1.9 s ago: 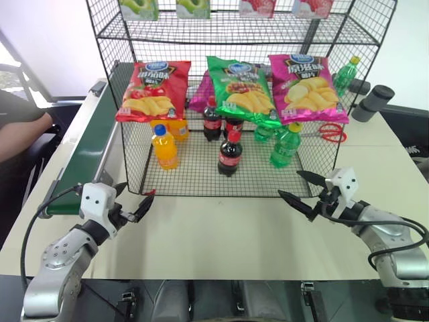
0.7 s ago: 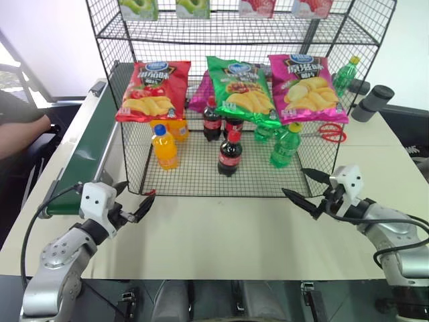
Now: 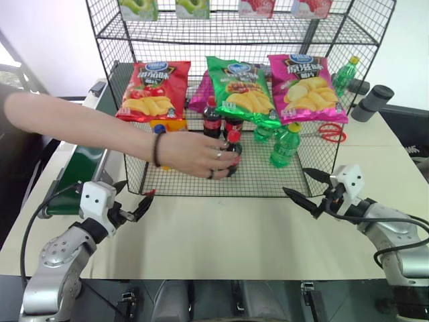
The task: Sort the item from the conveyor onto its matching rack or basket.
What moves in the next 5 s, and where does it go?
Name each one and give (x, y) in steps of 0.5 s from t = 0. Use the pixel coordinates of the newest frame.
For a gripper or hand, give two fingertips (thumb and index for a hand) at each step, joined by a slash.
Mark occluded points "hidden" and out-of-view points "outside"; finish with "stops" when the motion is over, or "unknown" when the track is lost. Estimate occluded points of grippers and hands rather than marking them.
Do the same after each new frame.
cola bottle with red cap: (230, 154) (225, 152) (167, 146) (73, 71) (95, 50) (111, 60) (110, 66) (104, 72) (100, 79) (95, 88) (88, 100)
left gripper: (127, 180)/(154, 192) (128, 182)/(154, 194) (125, 180)/(152, 192) (124, 178)/(151, 190) (125, 177)/(153, 189) (116, 174)/(145, 185) (92, 175)/(125, 180) (75, 173)/(109, 176) (66, 171)/(101, 172) stops
right gripper: (302, 168)/(282, 187) (302, 170)/(282, 188) (302, 168)/(283, 186) (304, 164)/(284, 181) (304, 170)/(284, 186) (289, 171)/(271, 188) (282, 166)/(265, 184) (262, 165)/(246, 186) (240, 165)/(225, 189) (243, 158)/(227, 182) (245, 161)/(230, 185)
human hand: (229, 144)/(240, 155) (226, 137)/(234, 139) (155, 115)/(175, 124) (53, 43)/(71, 44) (78, 29)/(91, 27) (86, 38)/(103, 29) outside outside outside outside outside

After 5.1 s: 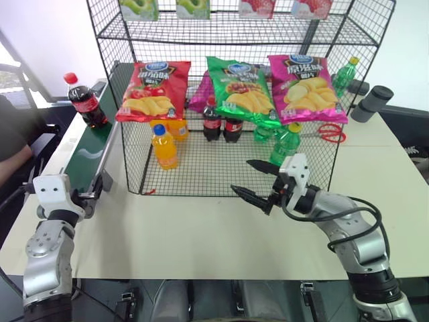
cola bottle with red cap: (86, 103) (80, 114) (72, 126) (63, 141) (53, 156) (52, 162) (86, 121) (148, 143) (209, 164) (214, 162) (221, 158)
left gripper: (66, 172)/(101, 173) (66, 169)/(101, 169) (62, 166)/(98, 167) (52, 159)/(84, 159) (46, 154)/(70, 151) (47, 154)/(66, 151) (76, 105)/(105, 114) (139, 127)/(166, 142) (203, 148)/(226, 170) (187, 151)/(210, 172) (169, 155)/(191, 175)
right gripper: (246, 161)/(231, 186) (243, 163)/(228, 187) (242, 162)/(227, 186) (241, 162)/(225, 185) (240, 161)/(225, 185) (241, 164)/(225, 187) (237, 158)/(223, 183) (225, 162)/(211, 187) (213, 165)/(199, 191) (218, 162)/(205, 184) (226, 159)/(212, 176)

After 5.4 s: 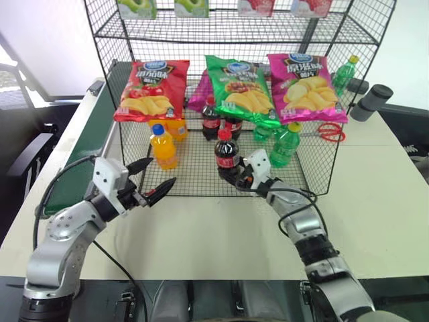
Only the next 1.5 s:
left gripper: (153, 158)/(176, 177) (160, 160)/(183, 179) stops
right gripper: (232, 156)/(219, 169) (232, 152)/(218, 162) (238, 152)/(219, 161) (254, 159)/(236, 177)

